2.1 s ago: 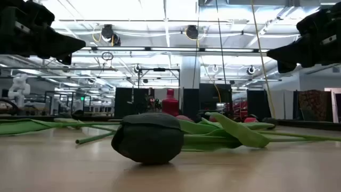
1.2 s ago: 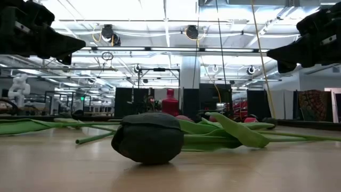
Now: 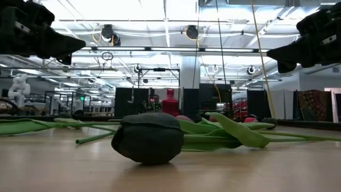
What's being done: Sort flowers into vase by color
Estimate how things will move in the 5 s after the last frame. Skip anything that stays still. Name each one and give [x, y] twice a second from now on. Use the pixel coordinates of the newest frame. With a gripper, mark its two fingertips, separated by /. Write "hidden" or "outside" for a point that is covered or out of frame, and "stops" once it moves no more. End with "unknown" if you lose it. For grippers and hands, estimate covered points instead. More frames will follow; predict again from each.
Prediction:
robot's left gripper: [85, 47]/[84, 46] [85, 47]/[84, 46] [85, 47]/[84, 46] [85, 47]/[84, 46] [85, 47]/[84, 46] [85, 46]/[84, 46] [89, 30]/[88, 29] outside outside outside [127, 6]/[127, 5]
robot's right gripper: [267, 54]/[267, 54] [267, 54]/[267, 54] [267, 54]/[267, 54] [267, 54]/[267, 54] [267, 54]/[267, 54] [267, 53]/[267, 53] [267, 54]/[267, 54] [264, 58]/[264, 58] [265, 58]/[265, 58] outside outside

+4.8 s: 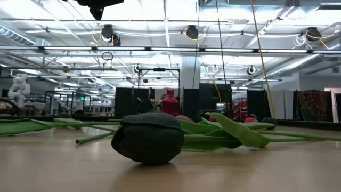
red tulip with green stem: [159, 124] [159, 124] [159, 124] [159, 124] [159, 124] [159, 124] [160, 124] [163, 94] [159, 63] [145, 39] [131, 16]
robot's left gripper: [125, 0]/outside [132, 17]/[131, 17] [142, 54]/[142, 53] [136, 92]/[135, 95] [132, 114]/[129, 116] [137, 120]/[133, 125] [135, 123]/[132, 125] [133, 116]/[133, 116] [134, 51]/[134, 51] outside outside
robot's right gripper: outside [232, 26]/[232, 26] [226, 41]/[226, 41] [225, 46]/[225, 46] [224, 46]/[224, 46] [225, 46]/[225, 46] [225, 46]/[225, 46] [218, 37]/[218, 37] [217, 38]/[217, 38] [215, 43]/[215, 43] [185, 18]/[185, 18]

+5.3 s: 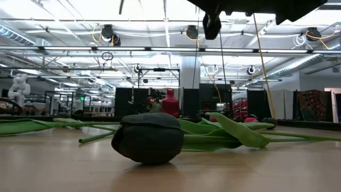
red tulip with green stem: [123, 2] [141, 2] [151, 2] [148, 2] [154, 3] [167, 3] [171, 3] [185, 2] hidden hidden hidden

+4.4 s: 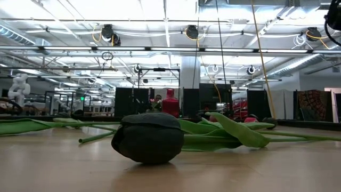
robot's left gripper: outside outside outside outside outside outside outside outside [192, 26]/[200, 16] [212, 58]/[222, 54] [215, 100]/[226, 97]
robot's right gripper: outside outside outside outside outside outside outside [318, 9]/[314, 21] [300, 11]/[298, 19] [299, 13]/[297, 20] [296, 15]/[295, 21]

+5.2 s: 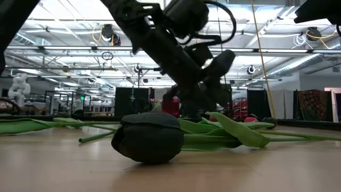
red tulip with green stem: [225, 125] [225, 125] [225, 125] [225, 125] [227, 125] [227, 123] [229, 100] [232, 55] [226, 18] [226, 1] hidden
black tulip with green leaves: [247, 126] [247, 126] [247, 126] [247, 126] [250, 126] [253, 125] stops
robot's left gripper: [216, 109]/[227, 105] [221, 121]/[234, 116] [211, 125]/[223, 122] [218, 120]/[230, 116] [218, 131]/[230, 127] [221, 131]/[222, 131] [223, 99]/[223, 99] [216, 47]/[216, 47] [218, 16]/[218, 16] outside outside
robot's right gripper: [296, 15]/[295, 21] [296, 15]/[295, 21] [296, 14]/[295, 21] [296, 14]/[295, 21] [296, 14]/[295, 21] [296, 14]/[295, 21] [297, 13]/[295, 20] [296, 12]/[294, 19] [292, 6]/[291, 13] [286, 4]/[285, 11] outside

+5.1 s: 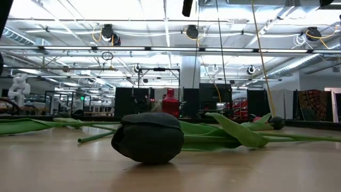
red tulip with green stem: hidden [261, 41] [275, 126] [274, 126] [273, 126] [273, 125] [264, 89] [236, 38] hidden hidden hidden
robot's left gripper: outside outside [235, 33]/[235, 33] [236, 107]/[244, 105] [237, 123]/[245, 124] [238, 132]/[238, 132] [226, 80]/[226, 80] [211, 33]/[211, 33] outside outside outside

